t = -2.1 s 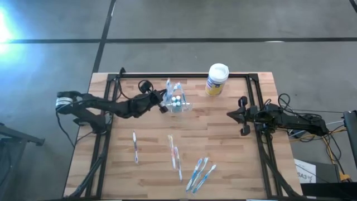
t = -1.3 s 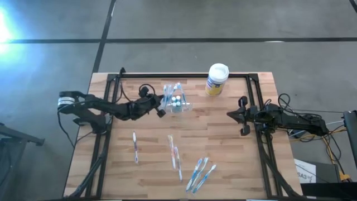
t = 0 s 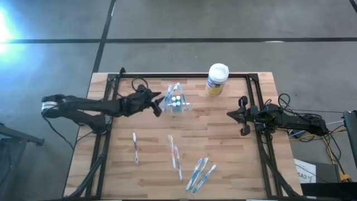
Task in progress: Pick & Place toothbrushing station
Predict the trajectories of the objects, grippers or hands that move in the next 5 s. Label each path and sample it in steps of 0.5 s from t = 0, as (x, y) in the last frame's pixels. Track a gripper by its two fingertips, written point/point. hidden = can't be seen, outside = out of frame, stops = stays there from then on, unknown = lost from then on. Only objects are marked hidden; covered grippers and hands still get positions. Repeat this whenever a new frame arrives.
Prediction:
robot's left gripper: (161, 93)/(165, 97) (166, 91)/(168, 94) (173, 86)/(173, 86) (169, 86)/(169, 86) (165, 84)/(167, 86) (154, 98)/(154, 99) (149, 115)/(149, 115) (152, 120)/(152, 120) (170, 134)/(170, 134) (190, 152)/(190, 152) (205, 164)/(206, 165)

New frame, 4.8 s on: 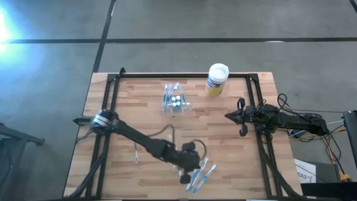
blue and white toothbrush: (204, 179) (204, 179) (204, 179) (204, 179) (203, 179) (200, 175) (195, 168) (189, 160) (185, 143) (181, 125) (181, 115)
bright blue toothbrush: (194, 174) (194, 174) (194, 174) (194, 174) (194, 174) (188, 167) (184, 162) stops
pale blue and white toothbrush: (199, 173) (199, 173) (199, 173) (199, 173) (199, 173) (196, 169) (195, 165) (197, 162) stops
lavender toothbrush: (178, 163) (178, 163) (178, 163) (178, 163) (178, 163) (177, 157) (177, 153) stops
robot's left gripper: (200, 168)/(200, 168) (210, 165)/(211, 170) (206, 167)/(209, 174) (209, 167)/(212, 175) (207, 169)/(209, 177) (206, 169)/(207, 173) (209, 168)/(209, 169) (198, 153)/(199, 154) (167, 128)/(167, 129) (174, 108)/(174, 108) (184, 112)/(184, 113)
robot's right gripper: (225, 116)/(225, 116) (224, 117)/(224, 117) (225, 115)/(225, 115) (226, 114)/(226, 114) (226, 115)/(226, 114) (226, 115)/(226, 115) (226, 115)/(226, 115) (225, 117)/(225, 117) (225, 123)/(225, 122) (225, 125)/(225, 124) (229, 118)/(228, 116)

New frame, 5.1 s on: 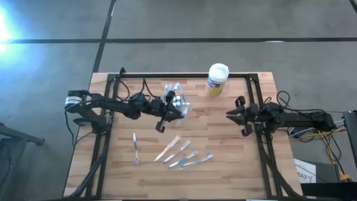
blue and white toothbrush: (182, 116) (185, 118) (186, 118) (187, 117) (187, 118) (188, 119) (188, 112) (184, 102) (182, 96) stops
robot's left gripper: (184, 114)/(184, 115) (186, 117)/(186, 118) (187, 118)/(187, 119) (188, 116)/(188, 117) (189, 115)/(189, 116) (188, 118)/(187, 121) (166, 115)/(166, 117) (153, 116)/(153, 116) (152, 119)/(152, 120) stops
robot's right gripper: (227, 116)/(226, 114) (211, 115)/(210, 107) (193, 122)/(190, 113) (185, 123)/(181, 115) (184, 121)/(182, 116) (184, 120)/(184, 120) (186, 113)/(186, 113) (183, 98)/(183, 97) (181, 94)/(181, 94) (183, 95)/(183, 95) (185, 96)/(185, 96)

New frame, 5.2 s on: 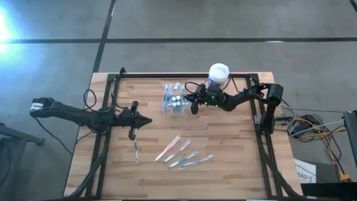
robot's left gripper: (152, 120)/(152, 121) (152, 120)/(152, 121) (152, 121)/(152, 122) (152, 121)/(152, 122) (149, 113)/(149, 113) (143, 109)/(143, 109) (137, 109)/(137, 109) (142, 118)/(142, 119) (143, 117)/(143, 118) (143, 119)/(143, 119) (140, 114)/(140, 114)
robot's right gripper: (184, 97)/(184, 96) (184, 98)/(185, 95) (199, 101)/(200, 97) (222, 106)/(222, 106) (227, 112)/(227, 112) (227, 113)/(227, 113) (228, 114)/(228, 114) (228, 112)/(228, 112) stops

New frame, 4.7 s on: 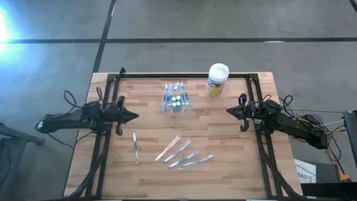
purple and white toothbrush: (136, 147) (136, 147) (136, 147) (136, 147) (136, 147) (136, 147) (141, 148) (144, 147) hidden hidden hidden
robot's left gripper: (141, 117)/(141, 117) (143, 113)/(143, 114) (136, 118)/(136, 118) (133, 136)/(133, 136) (130, 153)/(129, 154) (134, 157)/(134, 157) (145, 154)/(145, 154) (151, 152)/(151, 152) (146, 146)/(145, 149) stops

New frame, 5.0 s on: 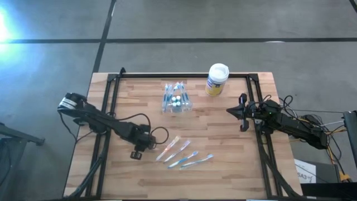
purple and white toothbrush: hidden (144, 147) (152, 134) (143, 121) (136, 108) (140, 106) (150, 100) (163, 94) (168, 94) (167, 97) (166, 97)
robot's left gripper: (146, 146)/(144, 150) (149, 150)/(149, 151) (154, 134)/(154, 134) (144, 112)/(144, 112) (140, 110)/(140, 110) (141, 108)/(141, 108) (144, 100)/(144, 100) (167, 90)/(167, 90) (170, 91)/(170, 91) (170, 95)/(170, 95) (169, 97)/(170, 98)

